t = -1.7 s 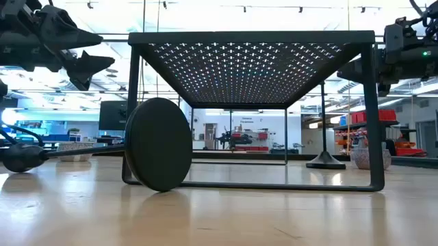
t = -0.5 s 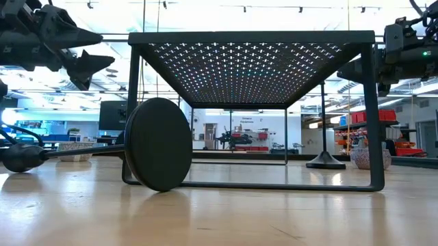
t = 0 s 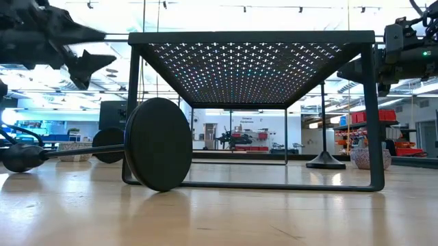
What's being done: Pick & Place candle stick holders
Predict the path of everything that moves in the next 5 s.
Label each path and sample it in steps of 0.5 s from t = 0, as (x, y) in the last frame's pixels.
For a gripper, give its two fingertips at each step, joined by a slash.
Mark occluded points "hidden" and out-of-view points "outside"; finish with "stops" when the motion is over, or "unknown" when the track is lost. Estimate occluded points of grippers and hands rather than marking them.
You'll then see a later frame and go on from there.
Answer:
black candlestick holder: (120, 146) hidden hidden hidden hidden (127, 146) (124, 146) (127, 146) hidden hidden (131, 146)
robot's left gripper: (118, 61)/(110, 41) (124, 84)/(131, 67) (146, 109)/(160, 96) (157, 121)/(173, 109) (140, 141)/(160, 134) (133, 157)/(154, 152) (132, 157)/(152, 153) (129, 157)/(150, 154) (129, 157)/(150, 154) (129, 157)/(150, 154) (127, 157)/(144, 155)

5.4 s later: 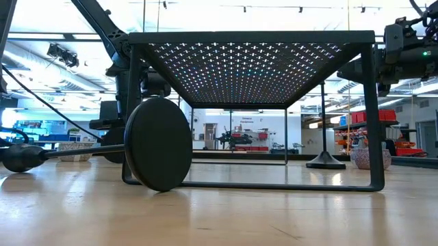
black candlestick holder: (125, 146) (122, 146) (121, 146) (148, 112) (168, 69) (192, 46) (218, 28) (229, 29) (233, 34) (235, 40) (237, 45)
robot's left gripper: (131, 157)/(140, 155) (134, 156)/(135, 156) (134, 156)/(135, 156) (161, 136)/(162, 135) (192, 76)/(192, 76) (215, 20)/(215, 19) (230, 8)/(230, 8) (240, 12)/(239, 11) (239, 20)/(239, 20) (247, 46)/(247, 45) (248, 52)/(248, 50)

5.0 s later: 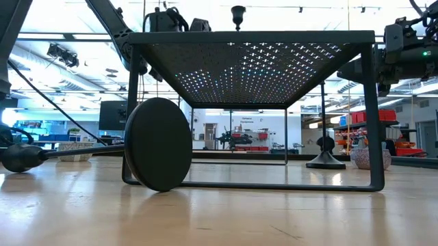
robot's left gripper: (248, 52)/(248, 50) (248, 56)/(248, 52) (248, 56)/(248, 52) (248, 56)/(248, 52) (249, 55)/(249, 51) (246, 43)/(243, 30) (226, 45)/(221, 30) (192, 66)/(187, 49) (147, 77)/(135, 60) (118, 74)/(98, 53) (88, 115)/(59, 104)
robot's right gripper: (341, 62)/(342, 66) (341, 61)/(342, 66) (341, 62)/(342, 66) (341, 61)/(342, 66) (342, 51)/(342, 56) (341, 51)/(342, 59) stops

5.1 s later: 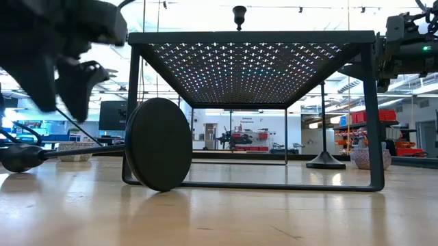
black candlestick holder: (101, 148) (101, 148) (101, 148) (101, 148) (100, 148) (93, 140) (84, 131) hidden hidden hidden (209, 1)
robot's left gripper: (80, 125)/(49, 116) (44, 142)/(4, 141) (44, 159)/outside (45, 158)/(4, 165) (43, 159)/(6, 164) (27, 179)/outside (7, 165)/outside (3, 95)/outside (5, 33)/outside outside outside

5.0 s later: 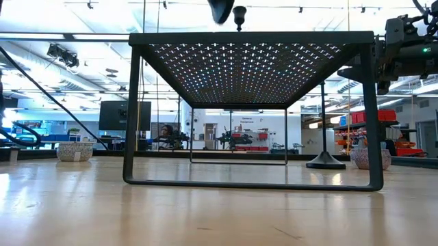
black candlestick holder: (209, 1) (193, 10) (184, 17) (182, 19) (187, 18) (190, 18) (193, 18) (196, 18) (195, 19) (191, 20) (188, 19)
robot's right gripper: (341, 53)/(342, 64) (341, 53)/(342, 64) (343, 45)/(341, 58) outside outside outside outside outside outside outside outside

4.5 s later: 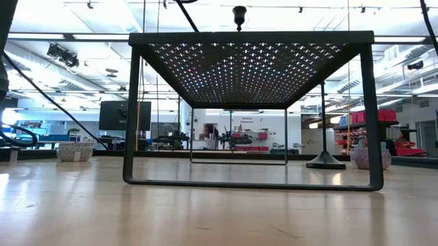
black candlestick holder: (191, 20) (188, 19) (185, 17) (184, 16) (115, 72) (47, 128) (64, 142) (81, 156) (80, 156) (55, 156) (17, 154)
robot's left gripper: outside outside outside outside outside outside outside outside outside (67, 55)/(54, 51) (58, 113)/(43, 112)
robot's right gripper: outside outside outside outside (178, 6)/(178, 6) (190, 14)/(190, 14) (188, 10)/(188, 10) (189, 6)/(189, 6) outside outside outside

